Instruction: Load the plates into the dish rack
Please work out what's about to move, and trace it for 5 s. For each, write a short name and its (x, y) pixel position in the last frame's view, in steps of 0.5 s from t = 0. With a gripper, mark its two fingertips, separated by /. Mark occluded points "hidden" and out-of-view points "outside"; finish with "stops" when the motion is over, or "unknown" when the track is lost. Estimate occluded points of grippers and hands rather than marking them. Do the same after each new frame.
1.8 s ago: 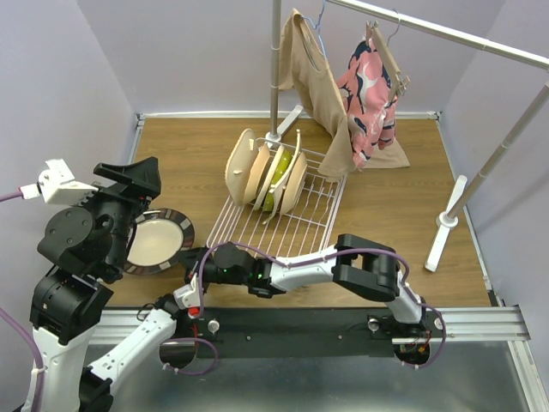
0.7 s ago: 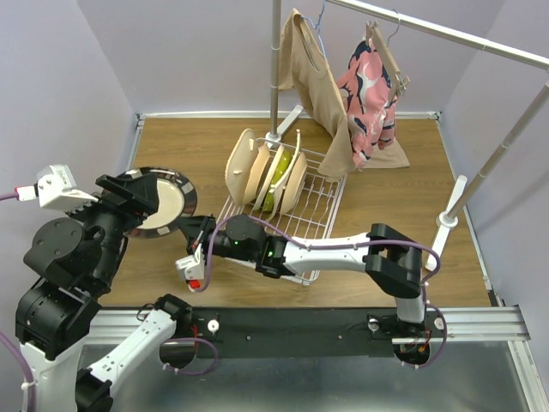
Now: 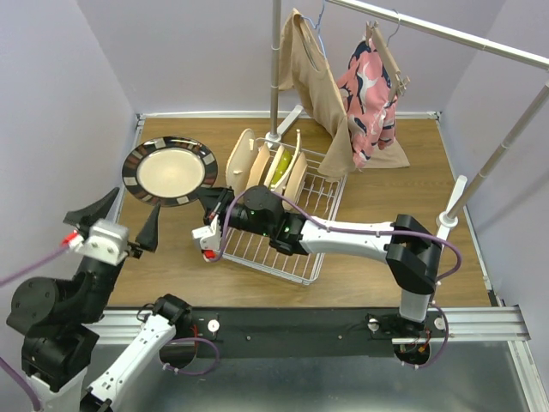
cream plate with dark patterned rim: (170, 172) (177, 156) (182, 157) (181, 160) (183, 160) (186, 162) (190, 163) (196, 161) (197, 158) (196, 154) (192, 154)
robot's left gripper: (121, 187)/(159, 201) (153, 192)/(179, 212) (152, 183)/(175, 202) (155, 186)/(175, 204) (168, 182)/(180, 202) (174, 185)/(181, 200) (179, 190)/(180, 192) (180, 186)/(181, 189) stops
robot's right gripper: (195, 192)/(194, 191) (203, 178)/(203, 176) (209, 178)/(209, 176) (210, 181)/(210, 180) (211, 180)/(211, 178) (214, 178)/(213, 177) (218, 182)/(217, 180) (221, 181)/(221, 180) (222, 180)/(222, 179) (221, 177)/(221, 176) (219, 178)/(217, 173)

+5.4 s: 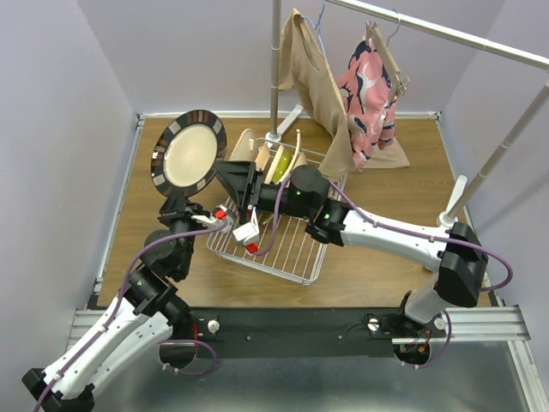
cream plate with dark patterned rim: (189, 154) (194, 166) (192, 161) (186, 148) (177, 121) (182, 161) (194, 179) (203, 179) (214, 172) (238, 166) (260, 157)
robot's left gripper: (178, 187)/(180, 189) (184, 194)/(185, 196) (185, 191)/(187, 193) (181, 183)/(183, 184) (183, 150)/(185, 151) (191, 145)/(192, 145) (207, 164)/(208, 164) (210, 151)/(211, 151) (215, 142)/(215, 142) (237, 134)/(238, 134) (258, 126)/(258, 126)
robot's right gripper: (215, 178)/(212, 165) (210, 172)/(211, 156) (222, 159)/(226, 141) (238, 150)/(245, 125) (275, 113)/(304, 82) (283, 112)/(313, 84) (291, 115)/(323, 87) (303, 115)/(336, 90) (312, 113)/(344, 91) (320, 112)/(353, 91) (324, 111)/(357, 91)

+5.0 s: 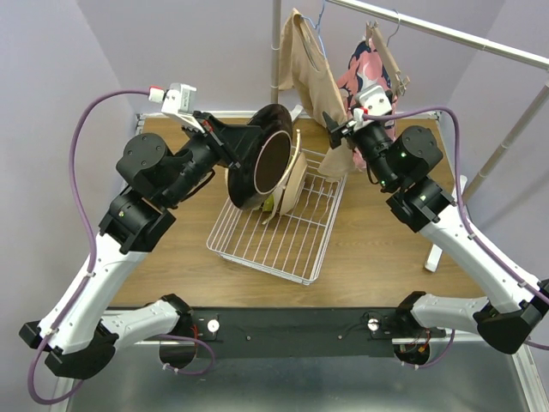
cream plate with dark patterned rim: (260, 157) (281, 160) (301, 166) (312, 173) (314, 179) (314, 183) (314, 186) stops
robot's left gripper: (258, 126)/(258, 126) (281, 129)/(281, 129) (303, 135)/(303, 135) (318, 142)/(318, 142) (324, 154)/(324, 154) (326, 159)/(327, 159) (327, 164)/(328, 164) (325, 168)/(326, 168) (327, 167)/(334, 168) (319, 146)/(336, 149) (282, 139)/(304, 145)
robot's right gripper: (324, 111)/(357, 91) (329, 108)/(363, 89) (335, 106)/(370, 88) (339, 104)/(374, 86) (340, 104)/(375, 87) (341, 105)/(376, 88) (344, 105)/(379, 88) (344, 107)/(378, 91) (344, 108)/(378, 91) (341, 117)/(374, 98) (356, 133)/(389, 114)

